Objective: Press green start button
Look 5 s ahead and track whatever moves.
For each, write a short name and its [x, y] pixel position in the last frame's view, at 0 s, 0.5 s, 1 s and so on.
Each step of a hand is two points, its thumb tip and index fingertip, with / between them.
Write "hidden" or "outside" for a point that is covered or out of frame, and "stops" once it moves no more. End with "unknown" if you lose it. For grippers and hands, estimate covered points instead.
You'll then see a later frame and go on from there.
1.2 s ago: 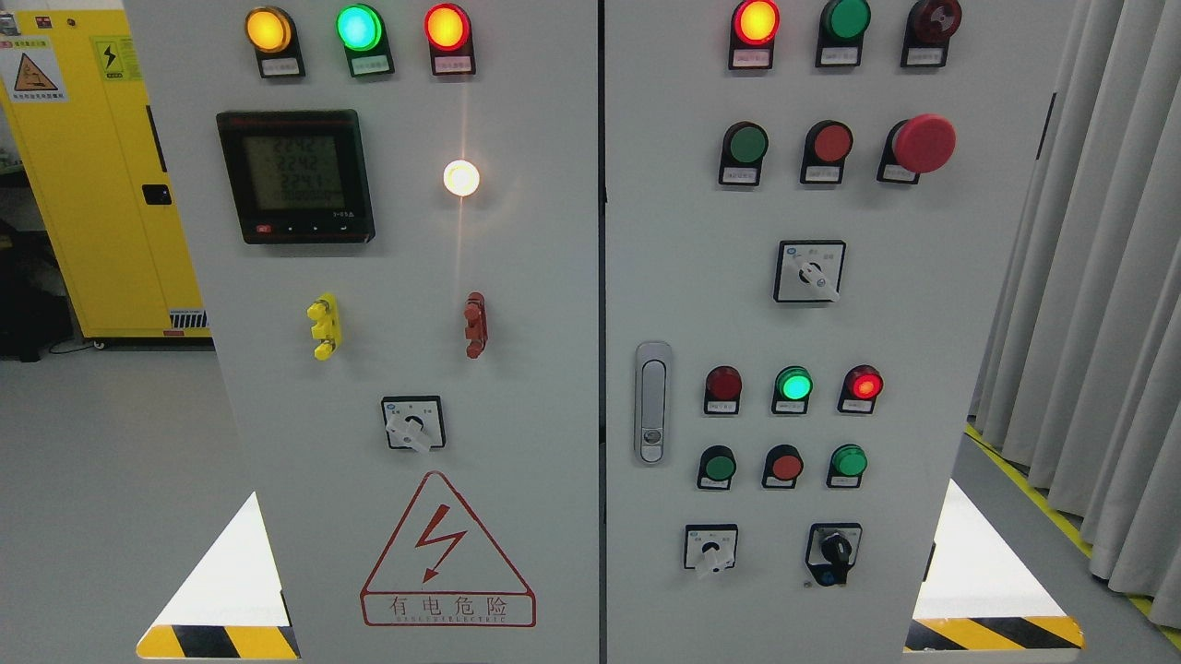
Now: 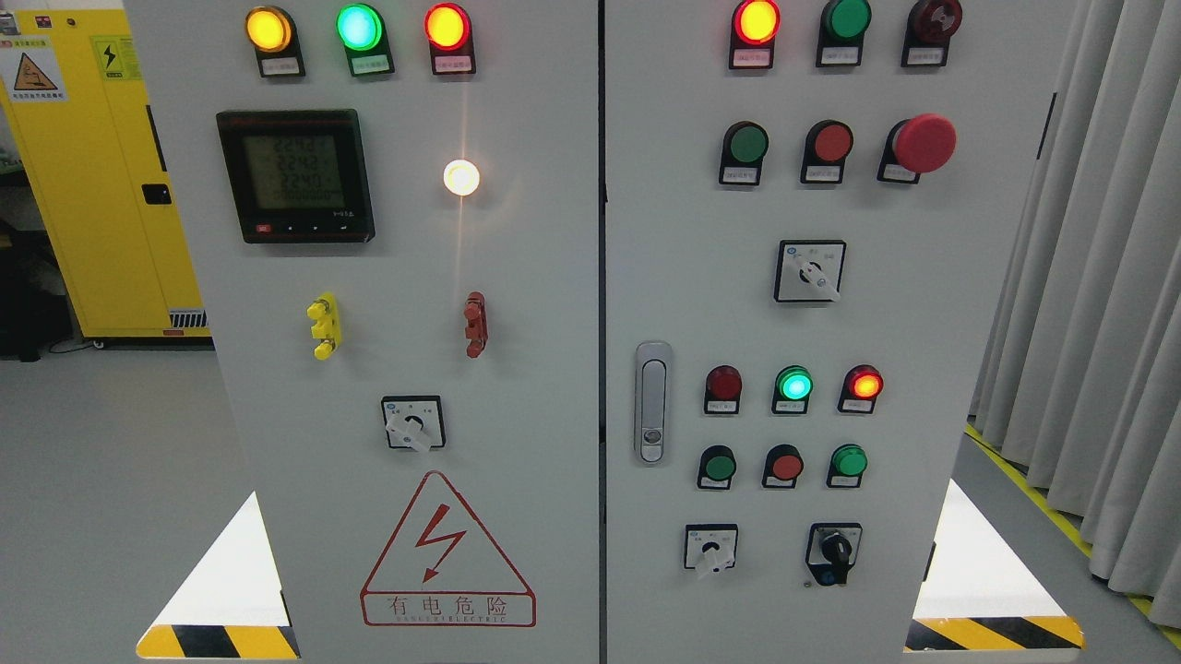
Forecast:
robot hand: outside outside outside outside [782, 662]/[777, 606] [762, 645]/[753, 543] [740, 622]/[729, 499] [727, 601]/[716, 482] [722, 588]/[714, 474] [727, 584]/[720, 473] [733, 583]/[724, 472]

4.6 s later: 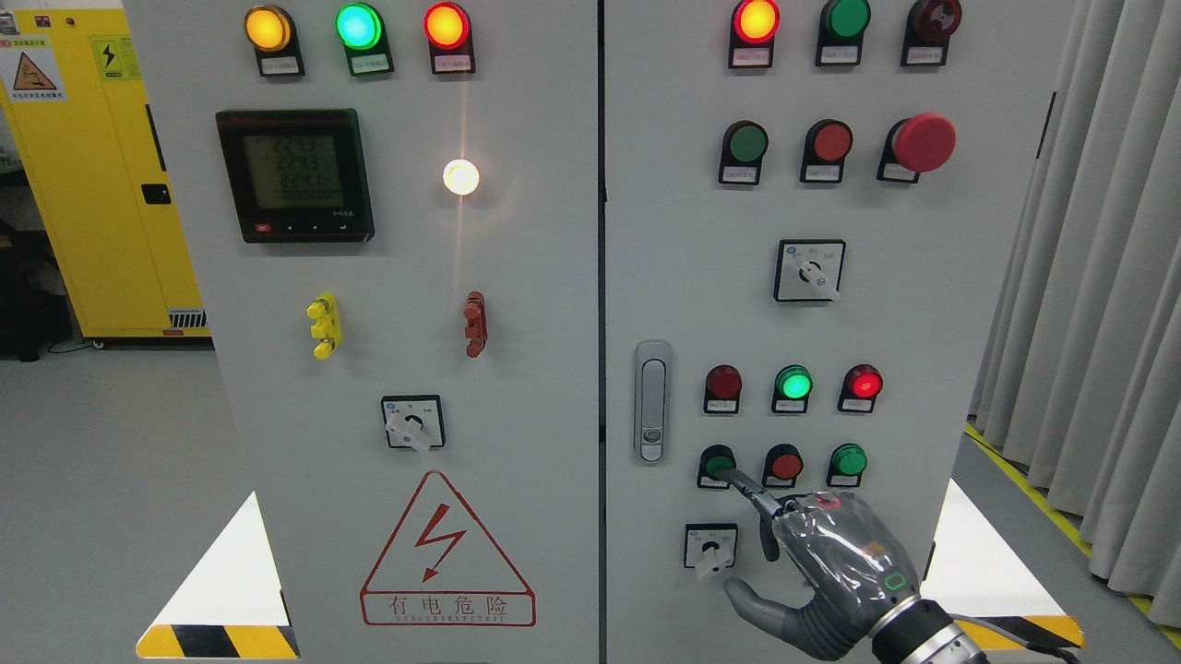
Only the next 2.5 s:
robot hand: [729, 583]/[721, 472] [734, 583]/[725, 472] [720, 580]/[722, 469] [709, 631]/[716, 510] [714, 641]/[728, 518] [712, 647]/[723, 522]

